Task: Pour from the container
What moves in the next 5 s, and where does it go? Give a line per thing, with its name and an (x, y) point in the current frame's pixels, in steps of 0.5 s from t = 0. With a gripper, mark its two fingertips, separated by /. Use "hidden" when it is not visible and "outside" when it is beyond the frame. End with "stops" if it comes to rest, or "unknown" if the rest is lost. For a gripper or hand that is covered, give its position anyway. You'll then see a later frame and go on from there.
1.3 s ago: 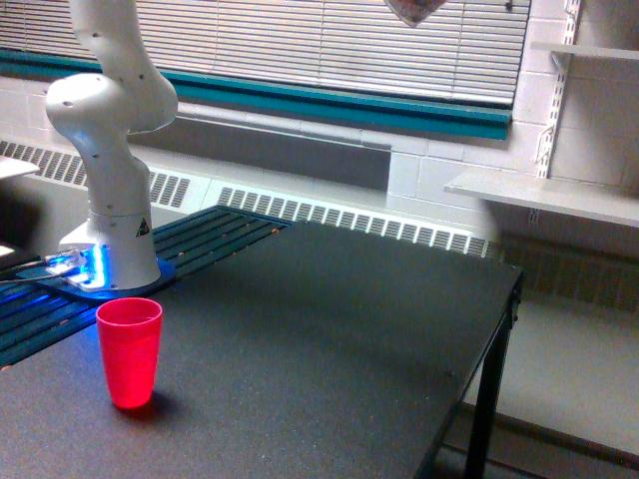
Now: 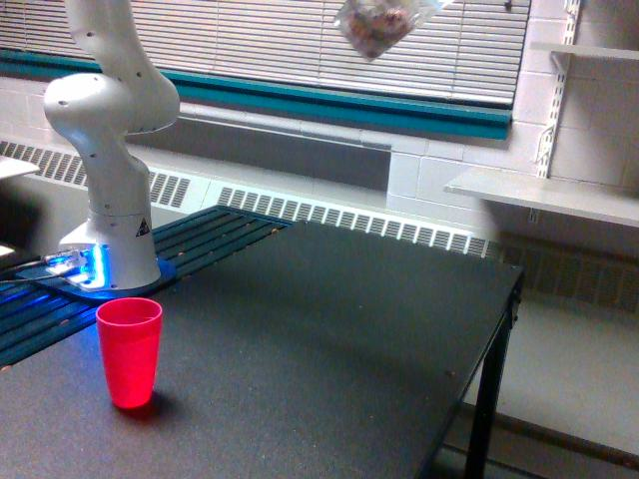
clear plastic container: (393, 8) (286, 82) (178, 156) (131, 221) (94, 246) (76, 253) (63, 262) (73, 271) (72, 270) (81, 269) (82, 266)
red and white candies: (377, 30) (261, 107) (145, 184) (103, 240) (64, 260) (45, 265) (31, 272) (44, 280) (44, 278) (54, 277) (55, 273)
gripper: (396, 9)/(399, 12) (288, 54)/(292, 57) (178, 161)/(183, 164) (135, 252)/(140, 253) (87, 246)/(92, 247) (76, 258)/(81, 259) (57, 265)/(61, 266) (69, 275)/(73, 276) (70, 274)/(74, 275) (81, 273)/(84, 274) (86, 267)/(89, 268)

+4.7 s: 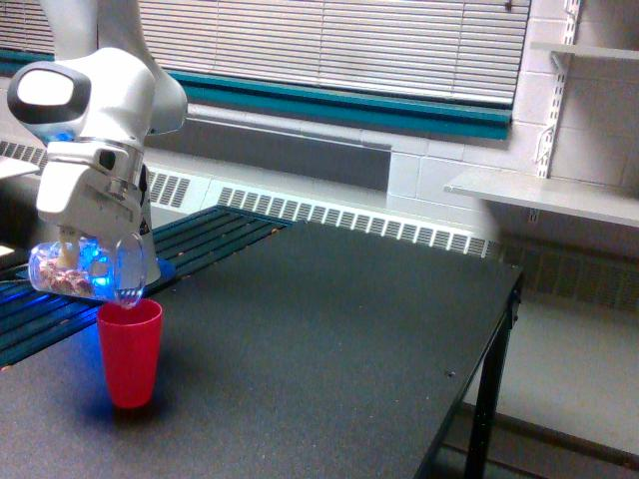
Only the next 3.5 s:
clear plastic container: (89, 269) (78, 263) (67, 264) (77, 260) (72, 260) stops
red and white candies: (62, 277) (51, 270) (42, 270) (53, 267) (52, 267) (72, 279) (113, 296) hidden
gripper: (89, 273)/(92, 274) (78, 265)/(81, 266) (65, 266)/(68, 267) (77, 262)/(79, 264) stops

